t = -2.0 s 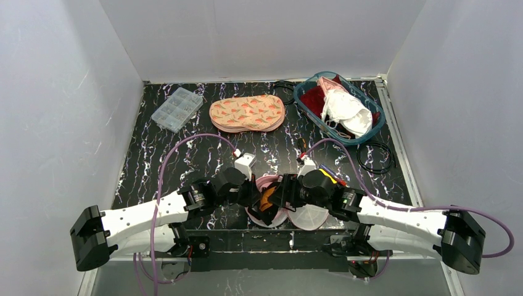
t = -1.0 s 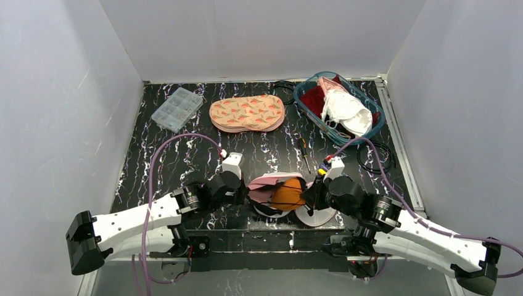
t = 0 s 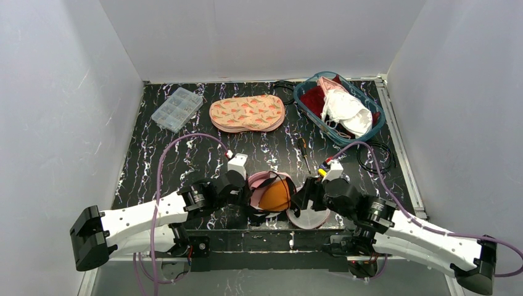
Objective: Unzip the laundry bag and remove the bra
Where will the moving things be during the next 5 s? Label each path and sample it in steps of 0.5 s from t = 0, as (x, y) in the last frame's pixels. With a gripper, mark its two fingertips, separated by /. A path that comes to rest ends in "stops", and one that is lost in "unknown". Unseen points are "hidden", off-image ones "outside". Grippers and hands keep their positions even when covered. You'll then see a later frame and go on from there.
robot's right gripper: (292, 197)/(307, 196) (283, 192)/(293, 196) (288, 188)/(288, 188) (291, 188)/(291, 188) (287, 191)/(288, 190) (285, 191)/(285, 191) (281, 191)/(294, 195) (278, 178)/(292, 186) (280, 180)/(289, 186) (288, 181)/(288, 181) (286, 183)/(286, 183)

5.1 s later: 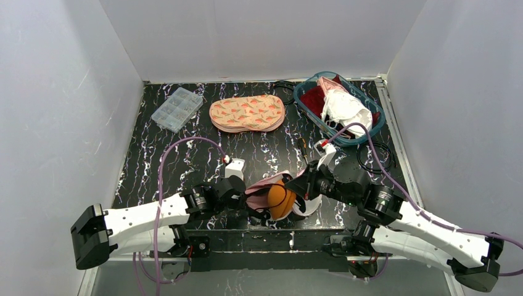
orange bra with black straps: (283, 200) (286, 179) (289, 157) (325, 106) (355, 84) (351, 90) (343, 99) hidden (338, 103) stops
white mesh laundry bag with pink trim: (284, 195) (288, 202) (291, 208) stops
robot's left gripper: (245, 197)/(246, 197) (244, 198)/(245, 198) (237, 195)/(251, 197) (231, 182)/(254, 187) (217, 177)/(242, 180) (204, 180)/(230, 178) (206, 184)/(232, 182) (207, 188)/(231, 185) (212, 193)/(235, 193) (236, 177)/(258, 186) (245, 194)/(260, 197)
robot's right gripper: (286, 184)/(286, 184) (292, 171)/(292, 171) (295, 153)/(295, 153) (325, 102)/(325, 102) (345, 79)/(345, 79) (343, 89)/(343, 89) (320, 99)/(336, 99) (309, 73)/(335, 77) (259, 172)/(280, 166) (290, 171)/(310, 166) (292, 176)/(312, 172)

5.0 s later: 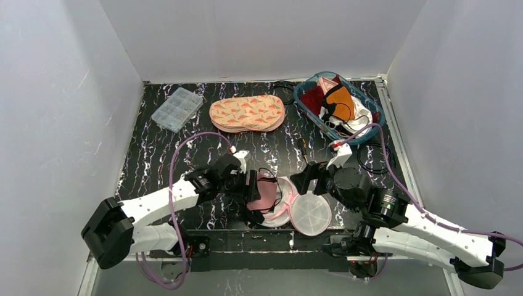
pink bra with black straps: (261, 196) (264, 191) (263, 186) (265, 185) (266, 183) (270, 175) (288, 132) (336, 75) (355, 76) (347, 103) (351, 110)
robot's left gripper: (245, 194)/(260, 197) (250, 191)/(251, 192) (251, 184)/(252, 185) (253, 184)/(254, 184) (255, 184)/(256, 184) (256, 182)/(256, 183) (237, 173)/(251, 180) (215, 175)/(232, 175) (222, 185)/(240, 183) (227, 186)/(244, 184) (226, 187)/(244, 184)
robot's right gripper: (292, 176)/(312, 172) (293, 177)/(313, 173) (283, 186)/(300, 179) (279, 190)/(292, 177) (272, 186)/(285, 174) (274, 183)/(275, 181) (293, 140)/(293, 140) (348, 79)/(348, 79) (368, 77)/(368, 77) (356, 110)/(356, 110) (354, 113)/(367, 125)

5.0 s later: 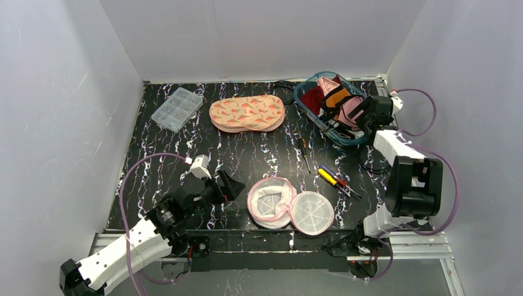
white mesh laundry bag with pink trim: (290, 207) (290, 207) (290, 207) (290, 207) (290, 207) (288, 206) (285, 179) (284, 166) (284, 172) (274, 179) (268, 180)
robot's left gripper: (226, 187)/(244, 184) (227, 190)/(245, 187) (232, 193)/(251, 192) (235, 185)/(255, 187) (244, 188)/(258, 191) (251, 191)/(253, 191) (249, 185)/(250, 185) (240, 162)/(241, 162) (240, 183)/(241, 183) (243, 179)/(244, 179) (247, 183)/(248, 183)
robot's right gripper: (353, 113)/(367, 126) (358, 99)/(363, 104) (349, 113)/(359, 120) (324, 120)/(339, 125) (320, 186)/(337, 193) (320, 208)/(334, 216) (323, 187)/(323, 187) (331, 137)/(331, 137) (322, 158)/(322, 158) (304, 158)/(304, 158) (279, 161)/(284, 161)

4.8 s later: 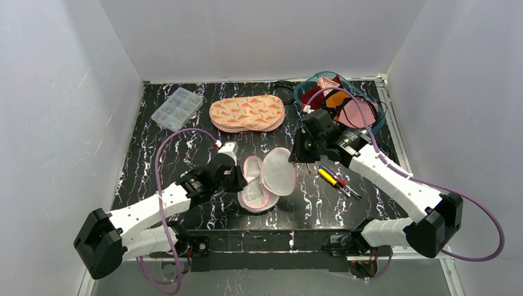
robot's left gripper: (246, 182)/(247, 182) (246, 184)/(247, 184) (242, 183)/(243, 183) (241, 185)/(243, 185) (240, 185)/(241, 185) (238, 188)/(241, 188) (230, 179)/(248, 176) (243, 166)/(261, 154) (250, 157)/(266, 142) (264, 150)/(267, 147) (259, 164)/(260, 163)
robot's right gripper: (289, 160)/(292, 160) (267, 162)/(281, 163) (305, 184)/(321, 191) (303, 180)/(312, 188) (305, 167)/(305, 167) (293, 159)/(293, 159) (286, 158)/(286, 158) (284, 162)/(284, 162) (283, 163)/(283, 163) (281, 168)/(281, 168) (276, 174)/(295, 161)

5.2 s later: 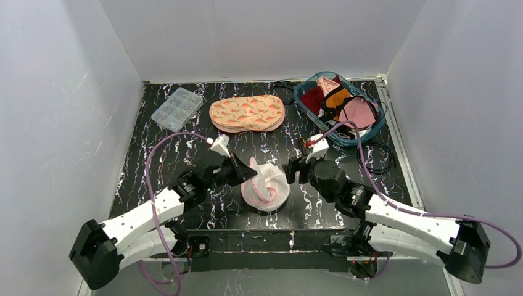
white mesh laundry bag with pink trim: (265, 186) (265, 184) (266, 183) (268, 184) (269, 186) (269, 186) (269, 187) (271, 188) (272, 188) stops
robot's left gripper: (255, 172)/(256, 172) (256, 170)/(257, 170) (268, 169)/(269, 169) (262, 177)/(267, 175) (244, 178)/(257, 177) (248, 175)/(253, 175) (255, 184)/(257, 184) (255, 188)/(257, 188) (257, 179)/(261, 179) (259, 191)/(263, 191) (259, 194)/(262, 194)
robot's right gripper: (283, 165)/(301, 158) (282, 168)/(295, 166) (292, 173)/(304, 171) (293, 175)/(305, 173) (293, 180)/(306, 177) (286, 180)/(294, 178) (273, 189)/(282, 186) (281, 197)/(290, 195) (274, 179)/(281, 177) (286, 196)/(290, 195) (285, 194)/(290, 193)

